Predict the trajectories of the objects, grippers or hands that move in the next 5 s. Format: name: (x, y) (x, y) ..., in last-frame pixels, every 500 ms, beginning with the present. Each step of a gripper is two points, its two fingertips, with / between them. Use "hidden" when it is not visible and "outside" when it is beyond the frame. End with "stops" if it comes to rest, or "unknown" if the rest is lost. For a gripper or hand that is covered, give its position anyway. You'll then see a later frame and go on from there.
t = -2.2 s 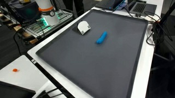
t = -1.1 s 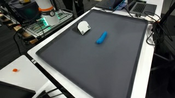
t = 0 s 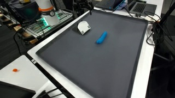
white dough cutter: (84, 27) (84, 27) (84, 27) (84, 27) (84, 27) (84, 27) (85, 27) (87, 24) (95, 15) (102, 15) (104, 17)
gripper: (81, 15)/(91, 14) (81, 20)/(90, 21) (80, 21)/(89, 23) (80, 24)/(89, 25) (81, 26)/(89, 28) (84, 28)/(86, 28) (85, 28)/(86, 28) (87, 25)/(88, 25) (95, 16)/(95, 16) (102, 16)/(102, 15) (103, 19)/(104, 19)

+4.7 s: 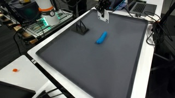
white dough cutter: (103, 16) (104, 18) (105, 21) (106, 24) (106, 27) (107, 29) (106, 30) (106, 30) (106, 28) stops
gripper: (103, 17)/(103, 17) (104, 20)/(104, 20) (104, 20)/(105, 20) (104, 24)/(104, 24) (106, 28)/(106, 28) (106, 31)/(107, 30) (106, 32)/(106, 31) (105, 32)/(106, 31) (106, 29)/(106, 29) stops

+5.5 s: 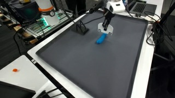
white dough cutter: (106, 29) (105, 30) (104, 31) (104, 32) (104, 32) (105, 31) (105, 31) (105, 31) (104, 32) (103, 34) (102, 34)
gripper: (105, 30)/(105, 30) (104, 32)/(104, 31) (104, 33)/(104, 33) (103, 34)/(104, 33) (104, 33)/(104, 32) (104, 32)/(104, 32) (105, 32)/(105, 31) (104, 33)/(104, 32) (103, 34)/(103, 34) (102, 35)/(102, 35) (102, 35)/(102, 35)

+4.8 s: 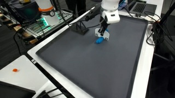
white dough cutter: (102, 34) (102, 34) (102, 34) (102, 33) (100, 33) (100, 31) (102, 30) (102, 31) (102, 33) (102, 35) (102, 36)
gripper: (102, 35)/(102, 35) (102, 35)/(102, 35) (102, 35)/(102, 34) (102, 35)/(102, 35) (100, 34)/(100, 34) (99, 33)/(99, 33) (102, 31)/(102, 30) (101, 32)/(101, 32) (101, 35)/(101, 35) (102, 36)/(102, 36) (102, 38)/(102, 38)

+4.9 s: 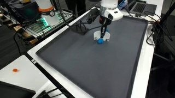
white dough cutter: (102, 36) (100, 36) (99, 36) (99, 35) (101, 27) (96, 23) (90, 25) (87, 26) (86, 26) (84, 27) (84, 27)
gripper: (102, 38)/(102, 38) (100, 38)/(100, 38) (99, 38)/(99, 38) (98, 37)/(99, 36) (99, 27)/(99, 27) (95, 23)/(96, 23) (91, 25)/(91, 25) (88, 26)/(88, 26) (87, 26)/(87, 26) (85, 27)/(86, 27) (85, 27)/(85, 27)

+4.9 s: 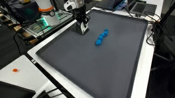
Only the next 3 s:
gripper: (85, 27)/(85, 27) (85, 28)/(85, 28) (85, 28)/(85, 28) (85, 28)/(85, 28) (83, 28)/(87, 29) (78, 21)/(89, 21) (83, 12)/(95, 9)

